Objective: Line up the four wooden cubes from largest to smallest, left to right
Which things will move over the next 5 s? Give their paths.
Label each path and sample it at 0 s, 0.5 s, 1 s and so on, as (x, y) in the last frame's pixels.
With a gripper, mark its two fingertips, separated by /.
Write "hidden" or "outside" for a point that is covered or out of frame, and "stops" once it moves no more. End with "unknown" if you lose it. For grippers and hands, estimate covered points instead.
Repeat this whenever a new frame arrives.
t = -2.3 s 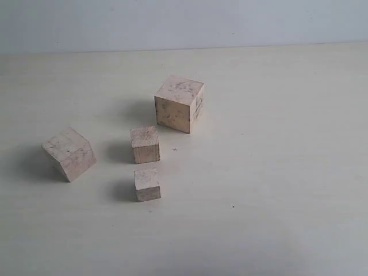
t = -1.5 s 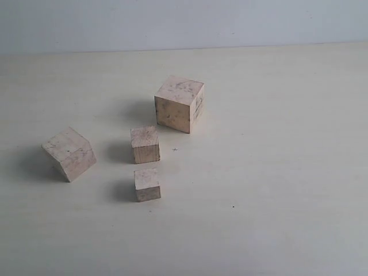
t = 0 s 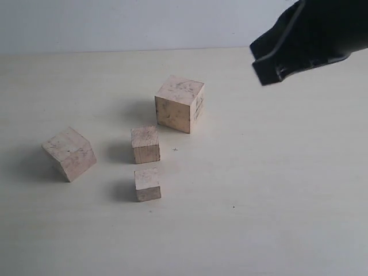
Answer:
largest wooden cube: (179, 104) (179, 104) (179, 104) (179, 104) (178, 103) (172, 96) (166, 89) (138, 89) (75, 99) (13, 109) (3, 115)
robot's right gripper: (254, 53)/(254, 53) (238, 47)/(238, 46) (242, 40)/(259, 25) (184, 73)/(215, 44) (173, 100)/(193, 66) (172, 112)/(190, 79) (171, 116)/(185, 91) (133, 75)/(152, 54) (39, 117)/(53, 76) outside/(13, 85) outside/(1, 91)

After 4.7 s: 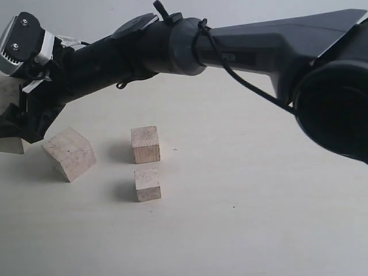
largest wooden cube: (6, 114) (9, 121) (29, 129) (60, 128) (90, 127) (104, 124) (112, 121) stops
second-largest wooden cube: (69, 154) (71, 154) (86, 152) (115, 151) (144, 150) (150, 150) stops
third-largest wooden cube: (145, 144) (145, 144) (149, 143) (161, 141) (172, 139) stops
robot's right gripper: outside/(3, 89) outside/(6, 96) (42, 147)/(56, 113) (81, 136)/(91, 106) (97, 140)/(105, 110) (94, 145)/(100, 115) (113, 134)/(118, 105) (112, 133)/(116, 104) (105, 130)/(113, 95) (105, 83)/(111, 41) (143, 93)/(143, 49)

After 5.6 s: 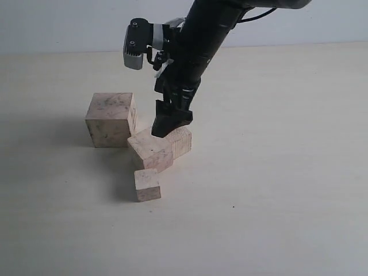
second-largest wooden cube: (150, 150) (150, 150) (150, 150) (150, 150) (150, 150) (150, 150) (150, 150) (155, 142) (163, 128) (164, 123) (158, 123)
third-largest wooden cube: (175, 139) (175, 139) (175, 139) (175, 139) (175, 139) (175, 139) (175, 139) (182, 137) (194, 133) (199, 132) (199, 132)
robot's right gripper: (156, 134)/(159, 93) (177, 144)/(150, 101) (163, 160)/(140, 118) (162, 168)/(145, 127) (159, 168)/(145, 127) (156, 167)/(145, 127) (159, 166)/(147, 126) (161, 160)/(152, 132) (178, 146)/(174, 119) (165, 135)/(168, 110) (154, 133)/(161, 110)

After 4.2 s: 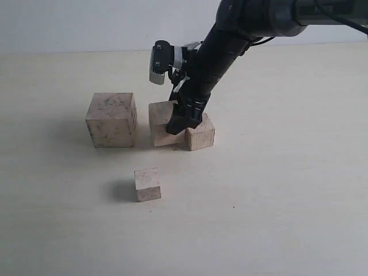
second-largest wooden cube: (167, 123) (161, 123) (156, 123) (151, 123) (149, 123) stops
third-largest wooden cube: (199, 132) (199, 132) (199, 132) (199, 132) (199, 132) (199, 132) (199, 132) (199, 132) (199, 132) (203, 131) (208, 130)
robot's right gripper: (170, 132)/(172, 106) (159, 135)/(165, 110) (153, 133)/(161, 110) (149, 133)/(158, 110) (149, 133)/(157, 110) (146, 136)/(157, 112) (148, 108)/(167, 89) (193, 90)/(222, 81) (183, 121)/(218, 113) (180, 134)/(215, 128) (192, 139)/(217, 133)

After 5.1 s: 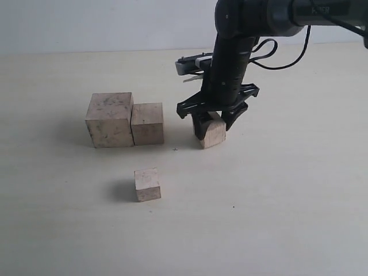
largest wooden cube: (111, 120) (111, 120) (111, 120) (110, 120) (108, 120) (106, 120) (106, 120) (106, 120) (103, 120) stops
second-largest wooden cube: (147, 124) (147, 124) (147, 124) (146, 123) (145, 122) (143, 121) (143, 121) (143, 121) (140, 123) stops
third-largest wooden cube: (209, 130) (200, 125) (192, 120) (184, 119) (177, 121) (171, 123) (172, 121) (173, 119) (168, 124) stops
robot's right gripper: (198, 137)/(222, 129) (207, 141)/(214, 122) (184, 126)/(191, 107) (198, 139)/(193, 119) (183, 140)/(180, 120) (177, 137)/(176, 117) (180, 136)/(179, 116) (179, 134)/(178, 113) (174, 138)/(172, 118) (172, 139)/(171, 119) (171, 142)/(176, 119)

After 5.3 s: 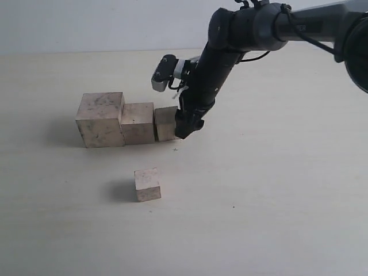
robot's right gripper: (179, 136)/(187, 115) (185, 111)/(202, 95) (194, 120)/(207, 106) (190, 124)/(205, 111) (181, 125)/(197, 113) (192, 123)/(211, 113) (141, 92)/(151, 93) (137, 162)/(137, 162) (128, 189)/(167, 177) (121, 182)/(162, 174) (128, 188)/(168, 181)

